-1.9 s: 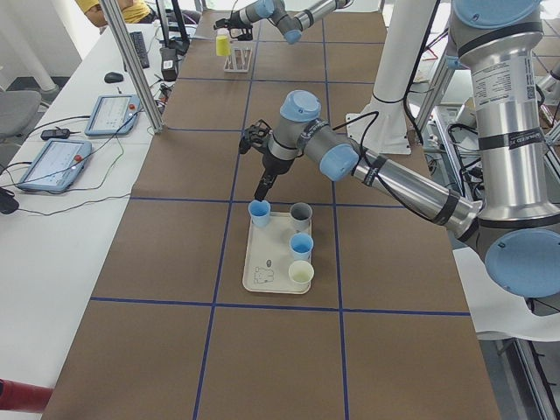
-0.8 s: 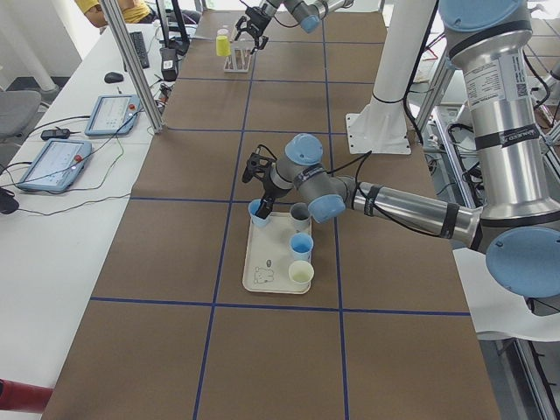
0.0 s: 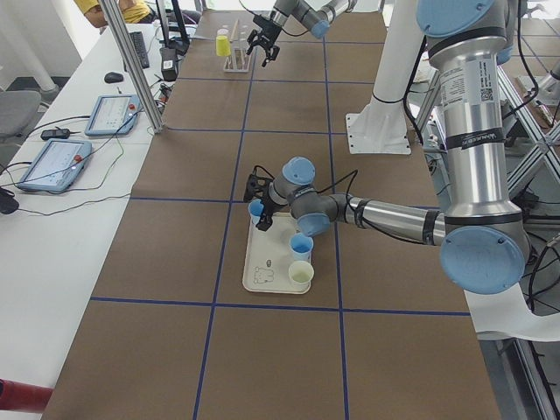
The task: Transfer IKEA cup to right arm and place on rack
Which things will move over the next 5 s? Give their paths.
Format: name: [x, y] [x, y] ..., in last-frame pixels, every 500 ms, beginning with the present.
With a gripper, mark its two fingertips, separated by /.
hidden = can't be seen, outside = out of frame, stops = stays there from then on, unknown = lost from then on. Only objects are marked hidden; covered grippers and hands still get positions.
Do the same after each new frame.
light blue cup: [260, 213] [259, 213] [259, 213] [258, 213] [257, 196] [257, 179] [260, 157] [269, 129] [278, 101] [286, 85] [291, 85]
robot's left gripper: [256, 228]/[260, 207] [254, 224]/[256, 210] [256, 220]/[258, 211] [256, 220]/[257, 217] [255, 215]/[255, 215] [255, 197]/[255, 196] [259, 153]/[259, 152] [274, 109]/[274, 109] [281, 98]/[281, 97] [289, 98]/[289, 98] [295, 99]/[295, 98]
robot's right gripper: [264, 67]/[251, 56] [266, 68]/[252, 58] [266, 68]/[252, 58] [266, 68]/[252, 58] [267, 69]/[252, 58] [272, 77]/[257, 68] [284, 90]/[267, 83] [295, 98]/[276, 92] [301, 98]/[282, 92] stops

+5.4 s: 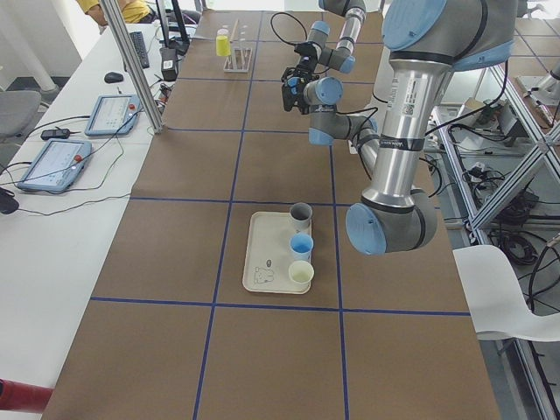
light blue cup: [296, 86] [295, 87] [295, 87] [294, 87] [288, 85] [272, 80] [261, 60] [252, 35] [243, 19] [233, 11] [227, 9]
robot's left gripper: [297, 98]/[297, 98] [296, 101]/[296, 100] [296, 101]/[296, 100] [296, 103]/[295, 96] [290, 122]/[288, 100] [281, 155]/[284, 133] [266, 188]/[277, 169] [258, 205]/[273, 186] stops
robot's right gripper: [305, 97]/[286, 92] [306, 97]/[286, 92] [305, 98]/[288, 93] [306, 100]/[291, 96] [298, 98]/[285, 94] [277, 89]/[265, 82] [263, 60]/[251, 52] [253, 31]/[242, 26] [246, 6]/[236, 4] [235, 3]/[226, 2] [225, 4]/[217, 4]

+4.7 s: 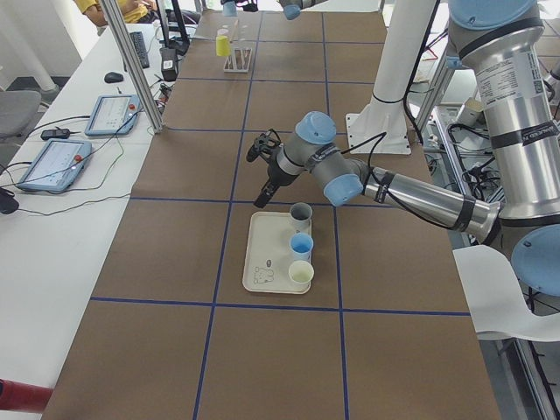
light blue cup: [229, 8] [226, 11] [222, 13] [222, 16] [223, 18] [224, 20] [224, 20] [225, 21] [225, 22] [226, 28] [226, 31]
robot's right gripper: [232, 3]/[222, 3] [222, 6]/[214, 6] [223, 9]/[214, 9] [225, 10]/[216, 11] [226, 14]/[218, 15] [227, 14]/[219, 15] [228, 15]/[219, 16] [228, 16]/[220, 17] [229, 16]/[219, 18] stops

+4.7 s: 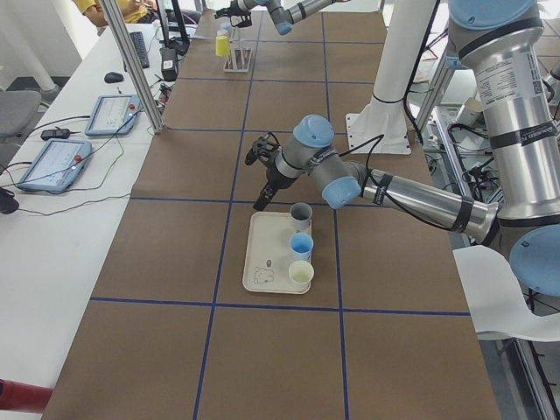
cream cup: [301, 275] [301, 275] [301, 275] [301, 275] [301, 275] [301, 275] [301, 275] [301, 275] [299, 272] [295, 265] [278, 221]
robot's left gripper: [256, 207]/[270, 187] [256, 208]/[270, 188] [254, 219]/[267, 198] [262, 246]/[272, 222] [279, 275]/[288, 251] [288, 293]/[296, 268] [292, 292]/[301, 270] [295, 284]/[298, 278] [296, 279]/[296, 279] [290, 271]/[290, 270] [272, 229]/[272, 228]
robot's right gripper: [228, 15]/[217, 17] [229, 19]/[217, 16] [243, 29]/[229, 18] [262, 48]/[247, 38] [273, 60]/[258, 51] [278, 64]/[263, 56] [279, 65]/[264, 56] [279, 65]/[264, 57] [279, 65]/[264, 57] [282, 68]/[266, 61] [288, 78]/[271, 72]

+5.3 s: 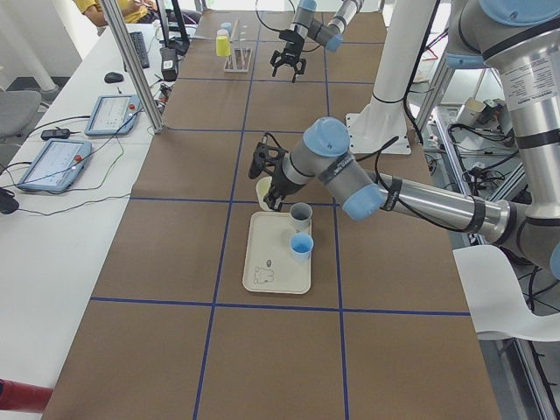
robot's left gripper: [265, 192]/[265, 191] [264, 136]/[264, 135] [287, 101]/[287, 100] [300, 88]/[301, 88] [303, 88]/[303, 87] [301, 92]/[301, 91] [303, 94]/[303, 93] [305, 92]/[305, 91] [305, 95]/[305, 95] stops
robot's right gripper: [294, 83]/[276, 77] [304, 94]/[286, 88] [316, 97]/[296, 90] [320, 96]/[300, 91] [321, 95]/[300, 90] [320, 95]/[300, 90] [320, 94]/[300, 89] [320, 94]/[300, 89] [320, 94]/[300, 89] [318, 94]/[299, 89] [314, 94]/[300, 90]

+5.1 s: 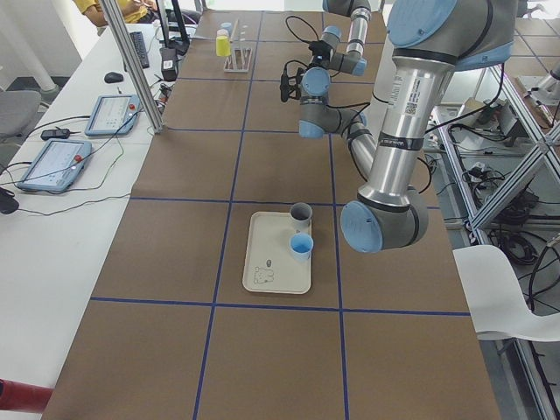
cream cup: hidden hidden [285, 81] [270, 69] [256, 57] [251, 42] [246, 27] [243, 19] [244, 26] [244, 32] [245, 35]
robot's left gripper: [306, 98]/[306, 91] [303, 110]/[304, 87] [291, 137]/[294, 115] [277, 177]/[284, 156] [260, 220]/[274, 199] [257, 246]/[272, 223] stops
robot's right gripper: [313, 94]/[299, 90] [308, 95]/[295, 90] [293, 94]/[281, 88] [275, 86]/[266, 77] [260, 58]/[251, 48] [252, 16]/[243, 10] [250, 3]/[241, 2] [247, 9]/[239, 8] [248, 16]/[240, 16] [248, 20]/[240, 20] [246, 23]/[238, 24]

